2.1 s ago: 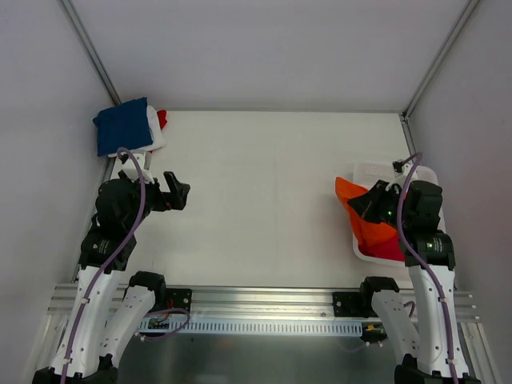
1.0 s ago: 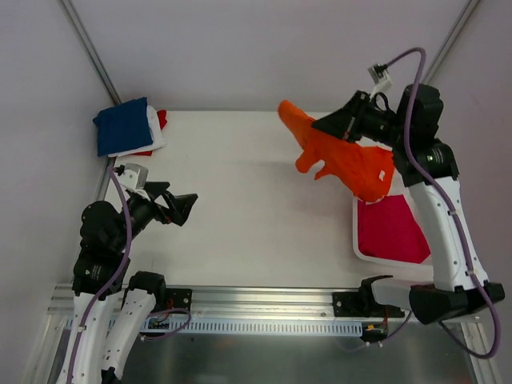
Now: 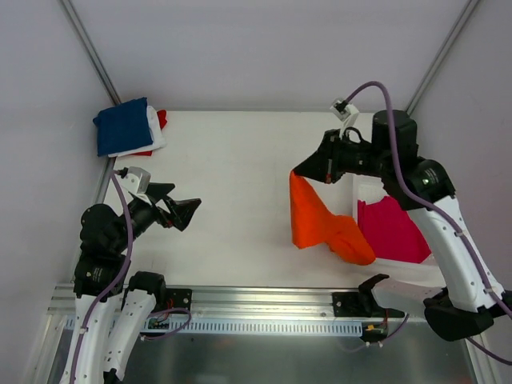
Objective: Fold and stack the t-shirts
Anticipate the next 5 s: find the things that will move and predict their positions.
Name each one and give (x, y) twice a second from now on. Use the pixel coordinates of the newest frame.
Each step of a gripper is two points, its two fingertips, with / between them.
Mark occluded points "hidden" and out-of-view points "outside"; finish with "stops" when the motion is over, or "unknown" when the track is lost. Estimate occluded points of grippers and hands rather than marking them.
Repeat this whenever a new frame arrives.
orange t-shirt: (326, 225) (237, 247) (308, 321) (307, 267) (306, 267) (306, 267) (306, 267) (306, 267) (299, 263) (292, 260) (285, 256)
robot's left gripper: (174, 184)/(200, 197) (187, 198)/(206, 229) (188, 198)/(205, 232) (187, 191)/(207, 218) (198, 190)/(215, 211) (240, 216)/(258, 222) (274, 231)/(298, 240) (267, 228)/(292, 237) (258, 222)/(284, 230) (264, 226)/(278, 230) (272, 227)/(273, 227)
robot's right gripper: (294, 170)/(294, 170) (269, 233)/(269, 233) (278, 244)/(278, 244) (250, 198)/(274, 191) (288, 192)/(317, 185) (309, 219)/(338, 214) (321, 223)/(350, 220) (324, 230)/(353, 228) (322, 233)/(350, 232) (319, 234)/(348, 232) (318, 236)/(346, 234)

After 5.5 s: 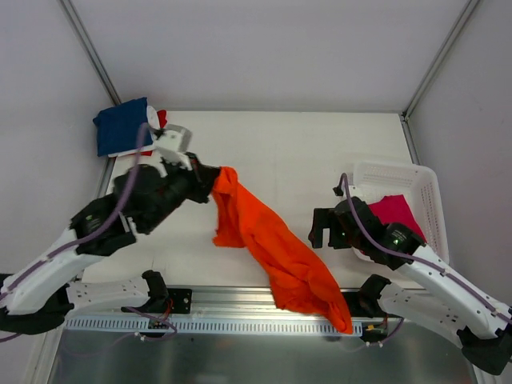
orange t-shirt: (278, 253) (277, 253) (276, 254) (275, 255) (274, 255) (273, 256) (272, 256) (271, 257) stops
robot's left gripper: (221, 169)/(222, 169) (192, 186)/(192, 186) (196, 189)/(197, 189) (199, 188)/(200, 188) (200, 186)/(201, 187) (204, 188)/(204, 188) (202, 187)/(203, 187) (202, 187)/(203, 187) (201, 187)/(202, 187) (200, 187)/(201, 187) (193, 186)/(194, 186)
robot's right gripper: (311, 236)/(338, 234) (300, 241)/(328, 237) (259, 262)/(284, 251) (231, 299)/(257, 285) (238, 320)/(266, 309) (230, 320)/(258, 311) (228, 319)/(254, 312) (240, 316)/(240, 316) (248, 308)/(248, 308) (271, 264)/(271, 264) (321, 221)/(321, 221)

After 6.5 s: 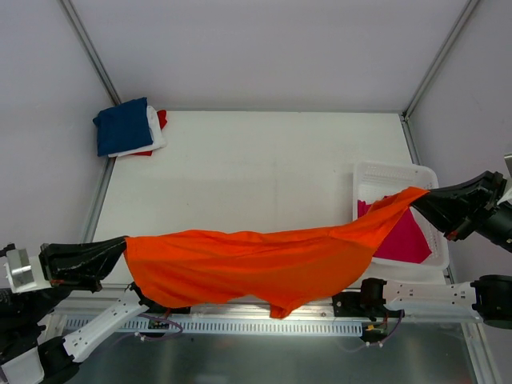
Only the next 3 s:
orange t-shirt: (264, 261) (260, 248) (256, 235) (252, 222) (249, 209) (245, 197) (241, 184)
robot's left gripper: (127, 237)/(127, 238) (117, 234)/(118, 234) (167, 188)/(168, 188) (191, 178)/(192, 178) (187, 153)/(188, 153) (189, 141)/(189, 141) (158, 135)/(158, 134)
robot's right gripper: (405, 192)/(405, 192) (406, 190)/(406, 190) (365, 176)/(365, 176) (324, 182)/(324, 182) (318, 155)/(318, 155) (312, 131)/(312, 131) (299, 115)/(314, 115)

